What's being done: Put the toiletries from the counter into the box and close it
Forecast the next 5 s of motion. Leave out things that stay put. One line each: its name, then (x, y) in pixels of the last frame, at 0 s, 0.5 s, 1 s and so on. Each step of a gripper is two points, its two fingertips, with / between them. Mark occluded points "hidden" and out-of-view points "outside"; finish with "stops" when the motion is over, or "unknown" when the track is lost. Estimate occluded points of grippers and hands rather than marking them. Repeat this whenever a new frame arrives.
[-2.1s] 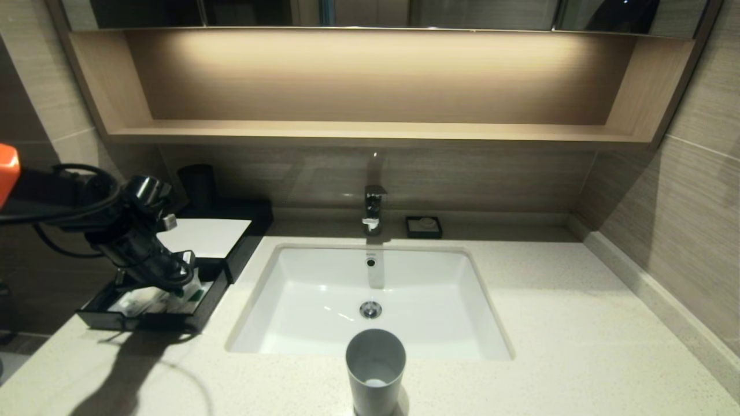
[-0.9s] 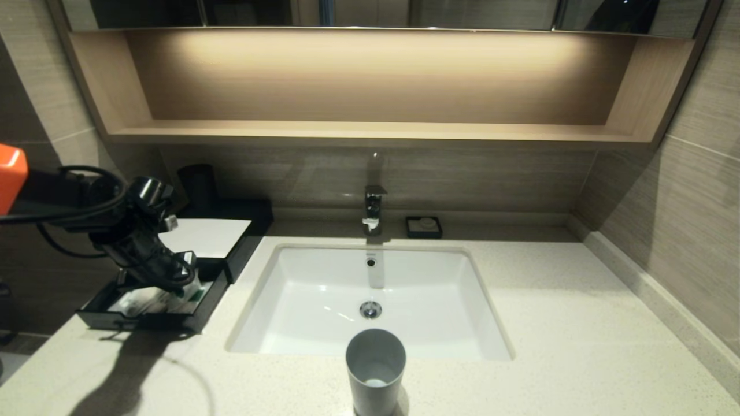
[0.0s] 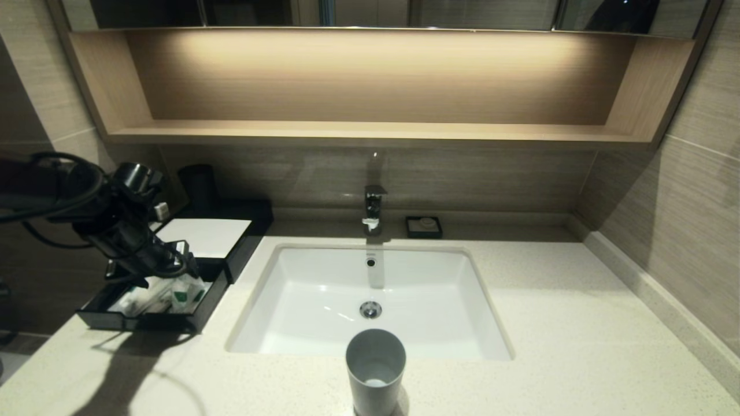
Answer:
robot's left gripper: (145, 285)/(195, 277) (125, 276)/(186, 265) (119, 299)/(139, 294) (124, 319)/(126, 318) (136, 323)/(138, 323) (137, 327)/(139, 326) (138, 332)/(139, 331) (141, 331)/(143, 331) (143, 332)/(145, 331) (145, 331)/(147, 331) (149, 325)/(151, 324)

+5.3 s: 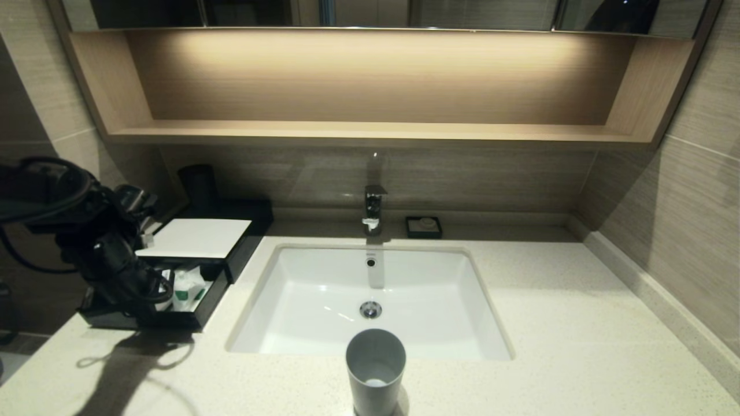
black box drawer: (158, 292) (161, 289) (165, 284) (169, 279) (173, 274) (176, 269) (180, 265) (182, 262) (183, 260) stops
white and green toiletry packet: (187, 290) (189, 287) (193, 282) (196, 277) (199, 273) (202, 269) (205, 266) hidden hidden hidden hidden
robot's left gripper: (150, 321)/(152, 320) (155, 316)/(157, 316) (160, 309)/(161, 308) (167, 301)/(168, 300) (172, 296)/(174, 296) (179, 291)/(181, 290) (183, 285)/(185, 285) (186, 282)/(187, 281) (187, 280)/(189, 279) (189, 276)/(190, 276) (191, 273)/(192, 273)

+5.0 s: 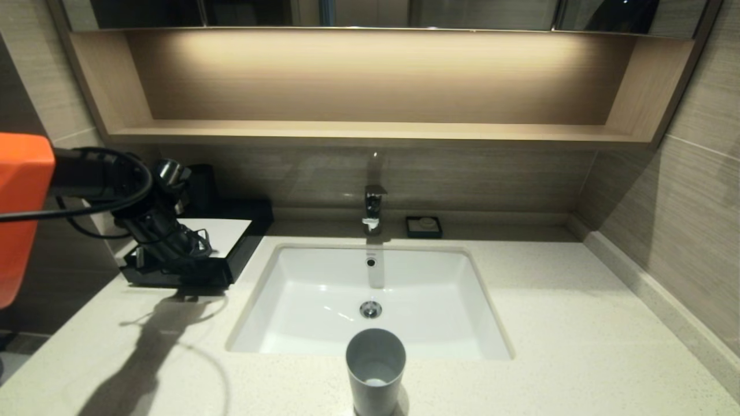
robot's left gripper: (191, 273)/(192, 273) (194, 272)/(195, 271) (195, 268)/(196, 268) (195, 266)/(197, 265) (187, 266)/(189, 265) (183, 263)/(185, 262) (198, 263)/(199, 262) (216, 280)/(217, 279) (236, 291)/(238, 291) (259, 313)/(261, 313) (277, 315)/(278, 315)

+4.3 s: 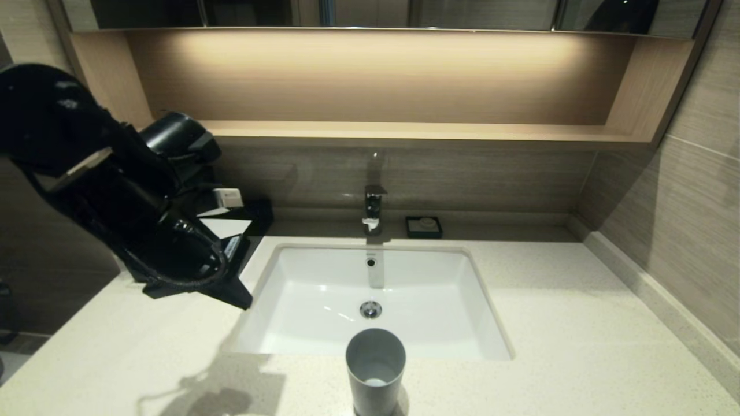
robot's left gripper: (246, 304)/(247, 304) (269, 313)/(271, 313) (278, 320)/(279, 320) (304, 328)/(306, 328) (325, 338)/(327, 338) (328, 342)/(330, 342) (329, 342)/(331, 342) (336, 338)/(338, 338) (335, 333)/(358, 338) (317, 331)/(372, 342) (312, 333)/(378, 347)

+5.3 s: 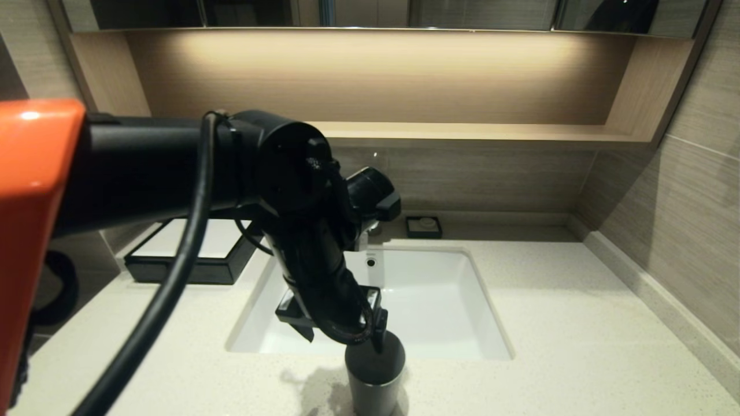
gray cup: (376, 372) (376, 372) (376, 372) (376, 372) (372, 370) (363, 366) (340, 345) (309, 310) (261, 283) (211, 279) (178, 285)
robot's left gripper: (310, 333)/(379, 348) (301, 332)/(371, 349) (299, 334)/(369, 351) (299, 336)/(368, 353) (312, 342)/(353, 352) (332, 349)/(334, 349) (326, 334)/(328, 334) (295, 299)/(296, 299) (234, 272)/(235, 272) (166, 274)/(168, 274) (150, 282)/(152, 282)

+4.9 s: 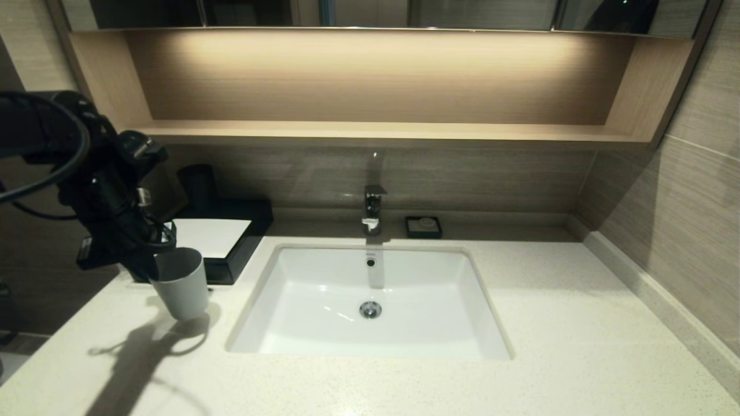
gray cup: (180, 283) (171, 291) (170, 294) stops
robot's left gripper: (151, 280)/(153, 279) (144, 287)/(146, 286) (142, 290)/(144, 289) (138, 291)/(140, 291) (139, 294)/(141, 294) (139, 296)/(141, 296) (114, 301)/(156, 288) (94, 284)/(157, 262) (89, 246)/(123, 231) (98, 230)/(100, 229) (96, 241)/(98, 241)

